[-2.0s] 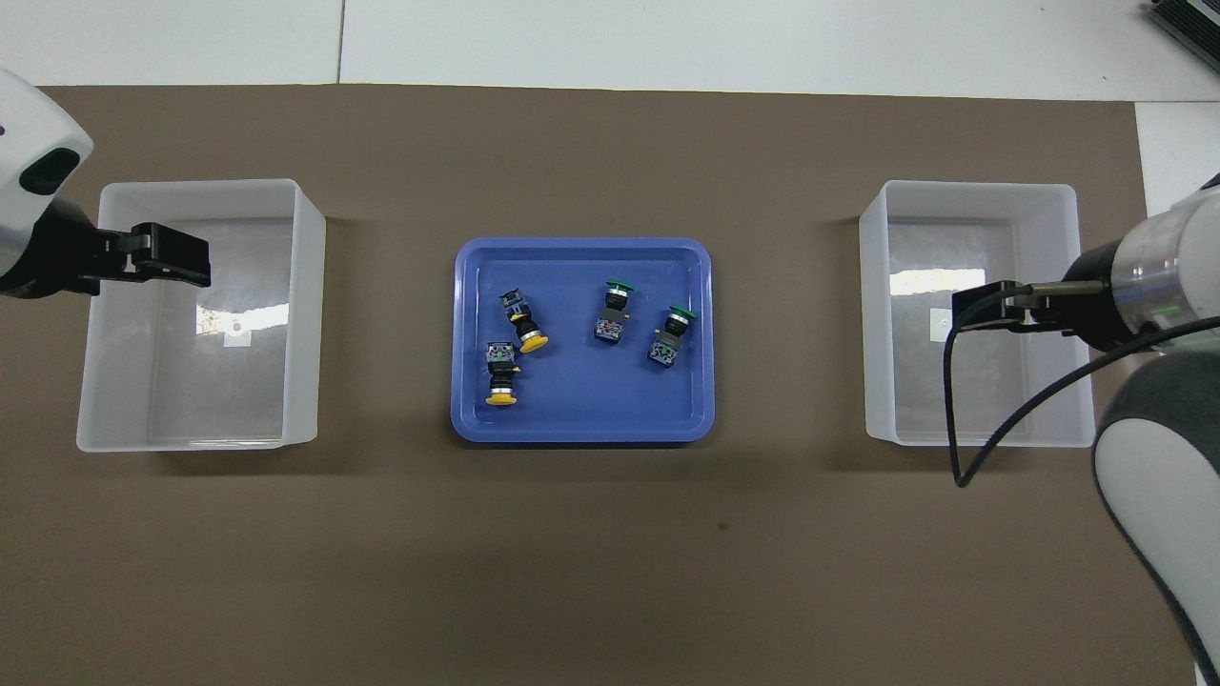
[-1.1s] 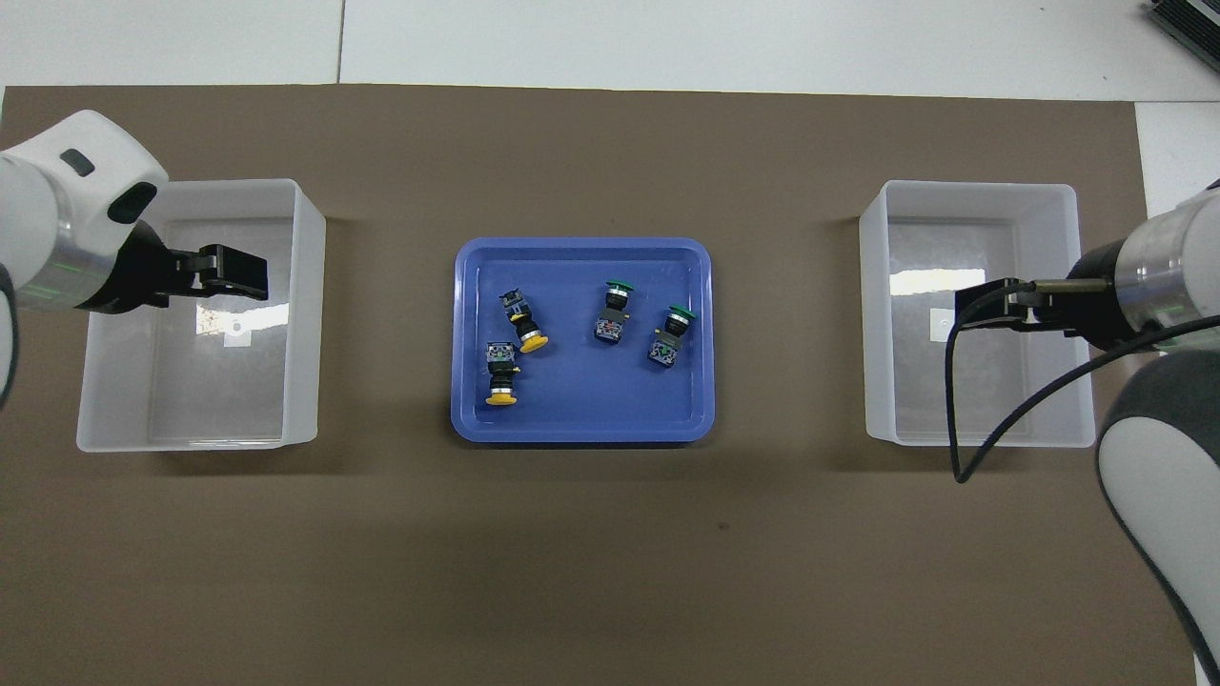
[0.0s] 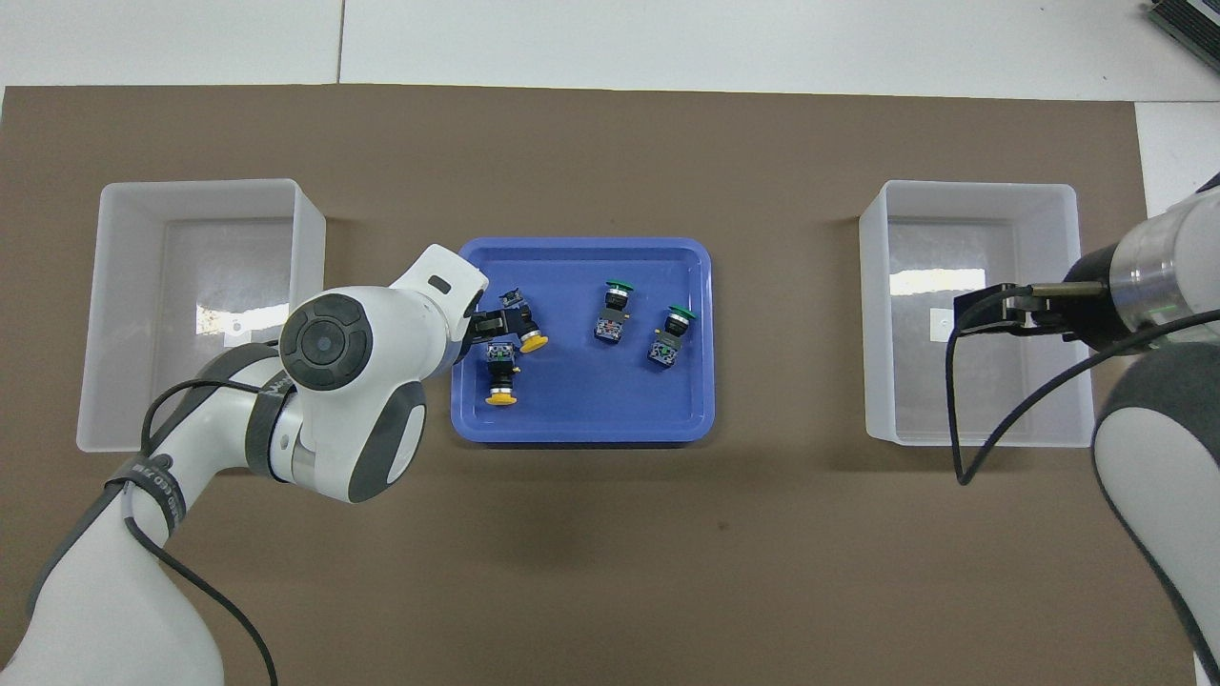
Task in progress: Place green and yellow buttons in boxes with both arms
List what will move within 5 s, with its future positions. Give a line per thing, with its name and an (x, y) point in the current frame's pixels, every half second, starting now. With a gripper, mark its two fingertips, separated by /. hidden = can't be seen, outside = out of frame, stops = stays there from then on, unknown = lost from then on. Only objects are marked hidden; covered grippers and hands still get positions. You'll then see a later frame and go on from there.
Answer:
yellow push button: (501, 373) (501, 373) (501, 373) (502, 373) (499, 366) (449, 328) (295, 307) (168, 307) (216, 305) (245, 316) (255, 318)
robot's left gripper: (503, 319)/(438, 332) (531, 335)/(466, 346) (541, 355)/(478, 364) (526, 365)/(497, 369) (525, 361)/(495, 365) (477, 314)/(443, 320) (325, 300)/(284, 305) (192, 303)/(151, 304) (239, 297)/(203, 298) (266, 311)/(232, 313) (282, 313)/(247, 315)
robot's right gripper: (1064, 329)/(964, 325) (1064, 331)/(964, 327) (1064, 331)/(964, 327) (1064, 331)/(964, 326) (1017, 312)/(923, 302) (846, 318)/(766, 298) (742, 328)/(672, 306) (703, 346)/(639, 326) (682, 347)/(644, 335) (686, 338)/(658, 329) (802, 316)/(769, 309)

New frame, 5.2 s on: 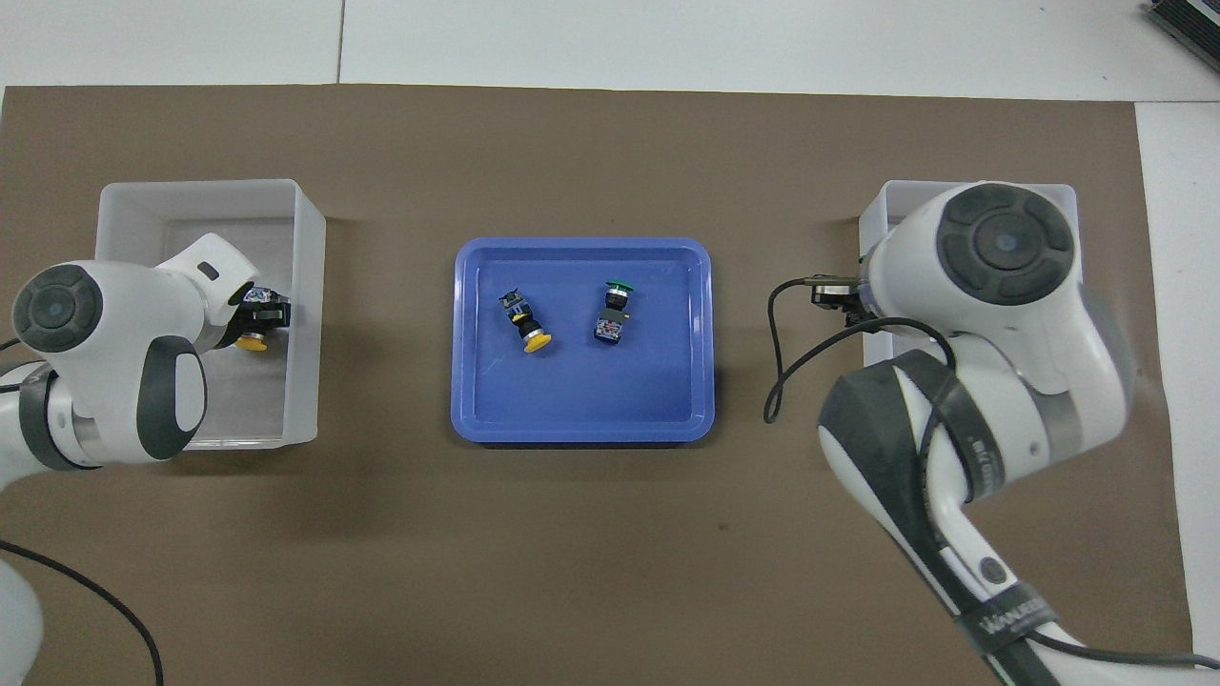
yellow push button: (524, 320) (524, 320) (524, 320) (524, 320) (524, 320) (524, 320) (527, 320) (528, 320) (492, 317) (378, 302) (265, 292)
robot's left gripper: (290, 313)/(233, 316) (263, 288)/(191, 291) (327, 264)/(256, 281) (470, 260)/(415, 289) (530, 282)/(484, 309) (540, 285)/(498, 309) (543, 300)/(514, 317) (538, 303)/(518, 314) (521, 300)/(500, 312) (419, 286)/(394, 296) (279, 280)/(252, 285)
robot's right gripper: (896, 305)/(860, 302) (982, 292)/(948, 293) (959, 279)/(929, 281) (972, 280)/(943, 282) (979, 268)/(946, 272) (1023, 246)/(953, 256) (960, 258)/(882, 256) (805, 284)/(734, 269) (721, 292)/(654, 277) (655, 321)/(592, 306) (628, 318)/(600, 312)

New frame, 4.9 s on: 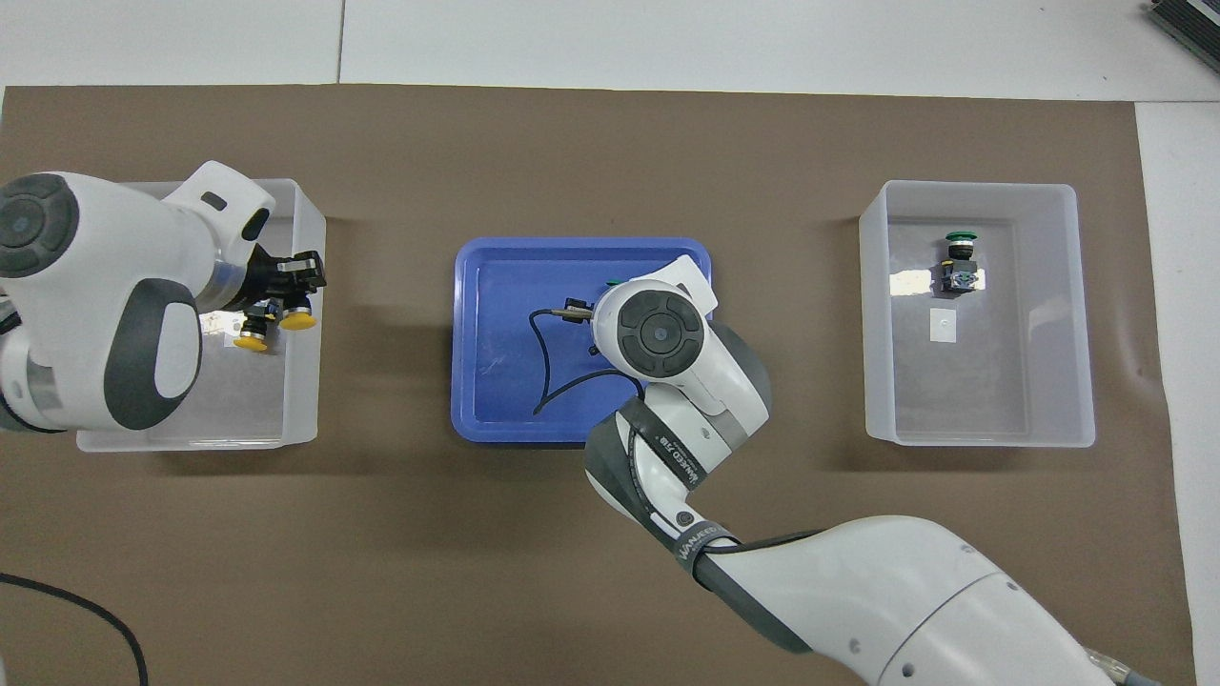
yellow push button: (292, 292) (213, 302) (198, 321) (208, 330) stops
green push button: (614, 313) (672, 287) (826, 263) (936, 266) (943, 263) (927, 267) stops
robot's left gripper: (310, 281)/(284, 287) (217, 290)/(190, 292) (206, 313)/(181, 312) (223, 321)/(186, 320) (179, 297)/(148, 296) (177, 279)/(145, 279) (223, 290)/(136, 292) (134, 308)/(38, 304) (55, 324)/outside (69, 311)/outside (74, 301)/outside
robot's right gripper: (633, 320)/(596, 312) (672, 290)/(644, 282) (857, 272)/(825, 262) (980, 284)/(947, 278) (957, 269)/(929, 264) (942, 272)/(914, 268) (959, 272)/(907, 264) (1013, 263)/(941, 251) (1053, 273)/(965, 264) (1010, 307)/(918, 302) (1046, 317)/(948, 308)

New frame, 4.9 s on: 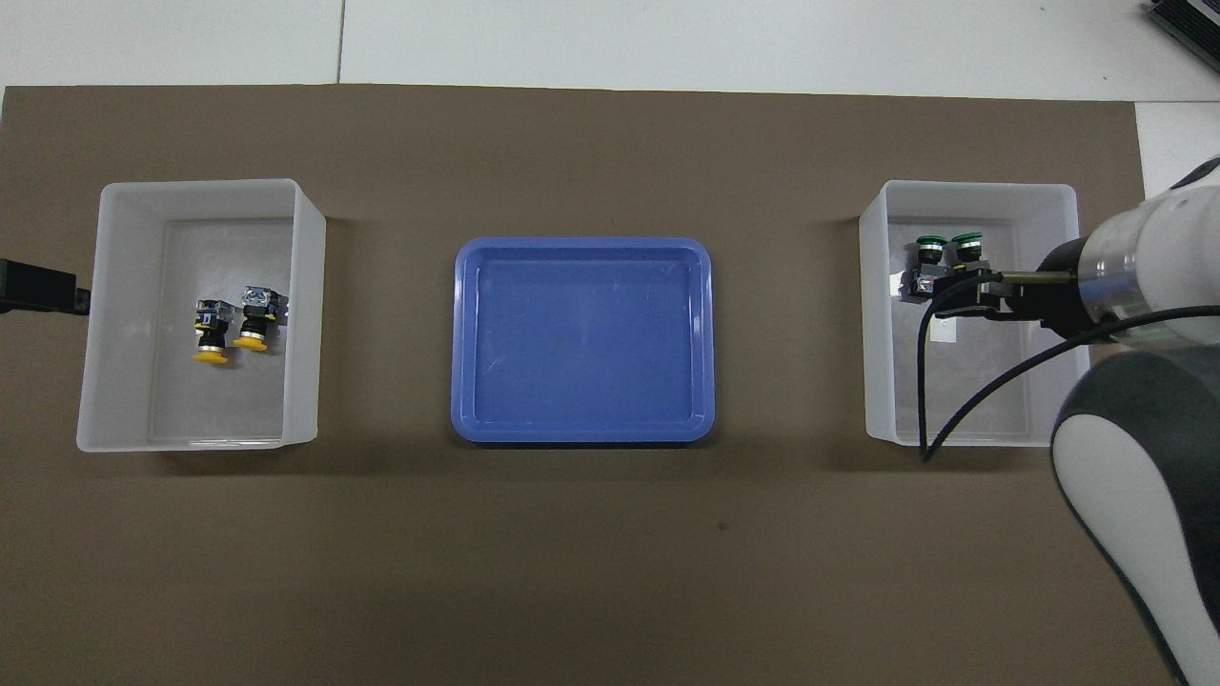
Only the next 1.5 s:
robot's right gripper: (1041, 316)/(944, 307) (1068, 316)/(966, 309) (1068, 326)/(966, 320) (1074, 329)/(972, 322)

